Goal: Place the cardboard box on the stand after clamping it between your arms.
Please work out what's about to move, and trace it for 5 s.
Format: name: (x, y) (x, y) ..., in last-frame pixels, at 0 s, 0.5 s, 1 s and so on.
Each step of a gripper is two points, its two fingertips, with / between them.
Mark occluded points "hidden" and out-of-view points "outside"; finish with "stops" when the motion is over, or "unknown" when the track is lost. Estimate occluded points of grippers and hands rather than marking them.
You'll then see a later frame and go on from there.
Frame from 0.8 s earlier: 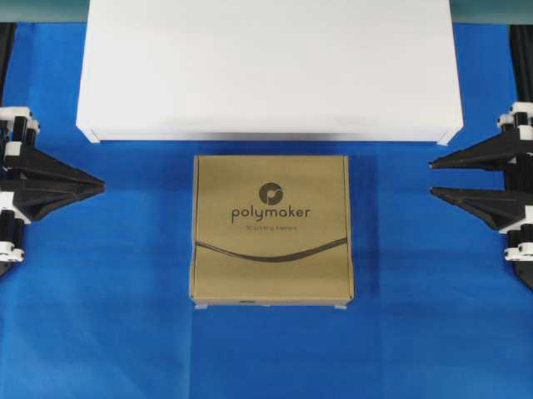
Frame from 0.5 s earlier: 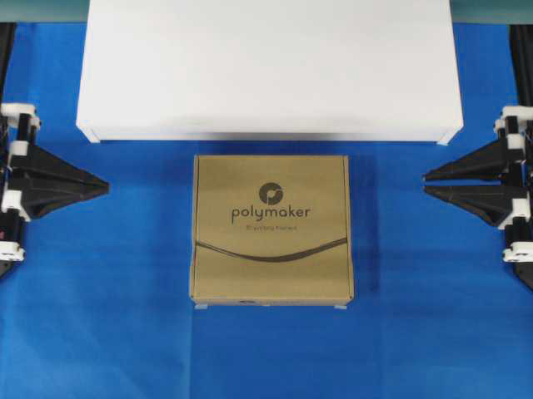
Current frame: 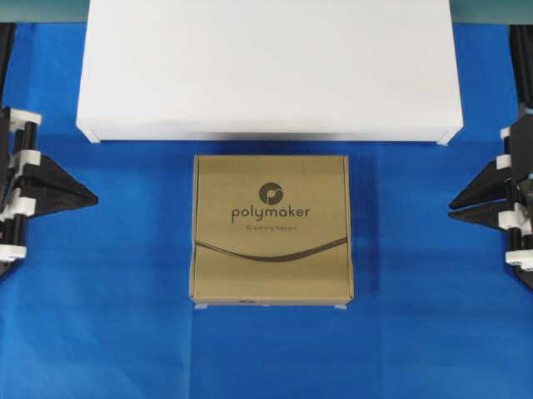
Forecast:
brown cardboard box: (272, 229) (272, 229) (272, 229) (271, 229) (267, 227) (264, 225) (268, 196) (271, 169) (272, 128) (274, 87) (276, 46)
robot's left gripper: (100, 194)/(99, 201) (117, 191)/(114, 225) (149, 190)/(145, 244) (187, 201)/(185, 251) (212, 203)/(210, 251) (208, 198)/(206, 247) (203, 160)/(201, 220) (202, 132)/(204, 191) (214, 95)/(216, 152) (215, 58)/(218, 113) (223, 3)/(229, 57)
robot's right gripper: (446, 214)/(446, 211) (444, 238)/(447, 191) (419, 248)/(424, 195) (365, 250)/(369, 201) (333, 248)/(335, 199) (325, 244)/(329, 194) (343, 222)/(347, 163) (344, 197)/(352, 140) (343, 159)/(349, 105) (337, 114)/(343, 62) (335, 66)/(341, 17)

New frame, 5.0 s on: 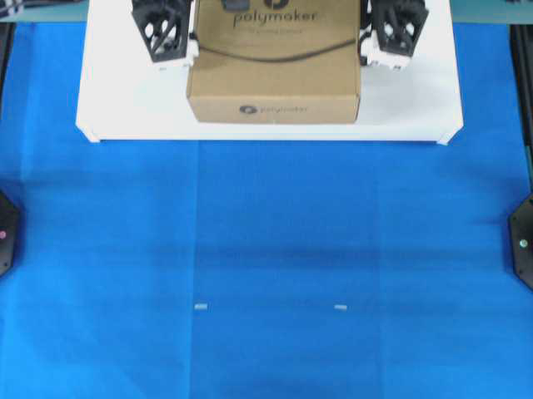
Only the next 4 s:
brown cardboard box: (276, 46) (277, 49) (278, 52) (282, 56) stops
robot's left gripper: (223, 2)/(229, 57) outside/(229, 51) (218, 1)/(225, 53) (215, 10)/(223, 62) outside/(192, 47) (164, 15)/(175, 75) (145, 89)/(151, 157) (105, 125)/(101, 195) (105, 138)/(101, 204)
robot's right gripper: (335, 65)/(341, 16) (332, 64)/(337, 18) (332, 66)/(337, 21) (354, 73)/(362, 31) (382, 67)/(395, 26) (406, 69)/(427, 21) (429, 131)/(443, 75) (461, 161)/(464, 97) (452, 163)/(459, 102)

